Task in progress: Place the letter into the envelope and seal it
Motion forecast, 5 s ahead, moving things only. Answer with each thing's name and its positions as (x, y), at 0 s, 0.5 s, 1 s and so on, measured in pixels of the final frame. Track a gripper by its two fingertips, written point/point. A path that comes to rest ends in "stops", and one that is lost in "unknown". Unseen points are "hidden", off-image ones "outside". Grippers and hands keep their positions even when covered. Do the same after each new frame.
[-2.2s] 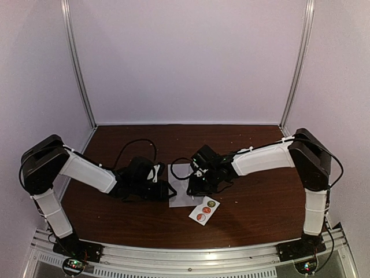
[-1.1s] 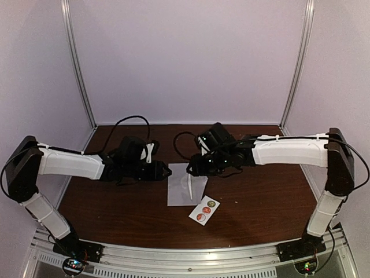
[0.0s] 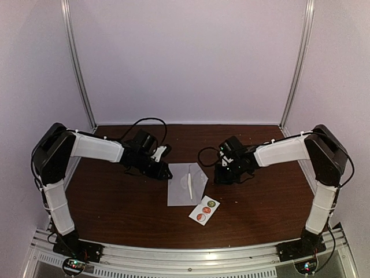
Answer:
lavender envelope: (185, 185) (181, 185) (179, 185) stops
robot's left gripper: (168, 177)/(172, 177) (169, 181)/(172, 182) (169, 182)/(173, 182) (170, 181)/(173, 182) (180, 176)/(182, 177) (180, 182)/(183, 182) stops
robot's right gripper: (215, 181)/(216, 181) (203, 180)/(205, 180) (188, 180)/(190, 181) (186, 184)/(187, 184) (186, 184)/(187, 184) (185, 183)/(188, 184) (199, 180)/(206, 182) (200, 212)/(207, 214) (198, 214)/(203, 214) (200, 215)/(204, 215) (202, 215)/(202, 215)

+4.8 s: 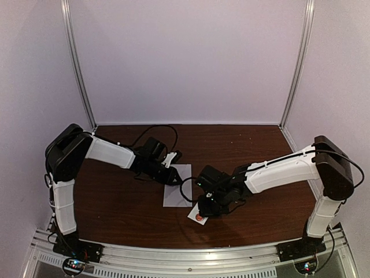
white sticker sheet: (203, 210) (201, 205) (200, 202) (200, 207) stops
round red sticker: (199, 217) (197, 212) (196, 208) (197, 210) (202, 206) (206, 179) (213, 176) (217, 175) (216, 175) (213, 174) (210, 174)
robot's left gripper: (179, 183)/(182, 183) (176, 182)/(179, 183) (186, 182)/(191, 184) (192, 204)/(196, 205) (186, 194)/(190, 195) (163, 168)/(176, 170) (176, 179)/(187, 180) (185, 179)/(185, 179) (181, 189)/(182, 189) (181, 174)/(186, 178) (184, 191)/(185, 192)
robot's right gripper: (202, 215)/(202, 215) (198, 207)/(198, 207) (197, 206)/(197, 206) (199, 209)/(199, 209) (205, 205)/(205, 205) (208, 177)/(208, 177) (216, 172)/(216, 172) (220, 173)/(220, 173) (220, 173)/(220, 173) (217, 172)/(217, 172) (214, 172)/(214, 172)

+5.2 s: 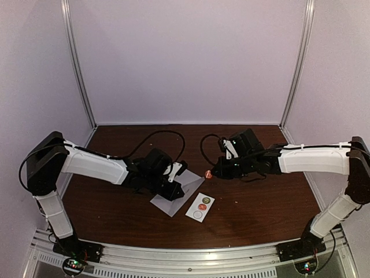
round red sticker: (209, 174) (199, 180) (187, 183) (181, 186) (178, 188) (177, 188) (177, 188) hidden hidden hidden (177, 187)
robot's left gripper: (182, 194)/(183, 195) (177, 200)/(178, 201) (178, 200)/(179, 200) (178, 200)/(179, 200) (178, 200)/(179, 200) (178, 199)/(179, 200) (174, 188)/(176, 188) (179, 186)/(179, 186) stops
robot's right gripper: (212, 172)/(212, 172) (201, 179)/(201, 179) (190, 182)/(190, 182) (182, 185)/(182, 185) (180, 187)/(180, 187) (181, 187)/(181, 187) (180, 187)/(180, 187) (180, 187)/(180, 187) (180, 186)/(180, 186) (181, 184)/(184, 184) (182, 182)/(182, 182)

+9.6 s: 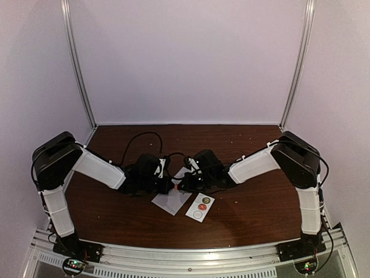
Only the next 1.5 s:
robot's left gripper: (173, 185)/(173, 185) (166, 179)/(170, 179) (133, 152)/(152, 151) (81, 150)/(99, 144)
robot's right gripper: (180, 188)/(180, 188) (183, 185)/(187, 186) (201, 155)/(216, 157) (267, 137)/(285, 142)

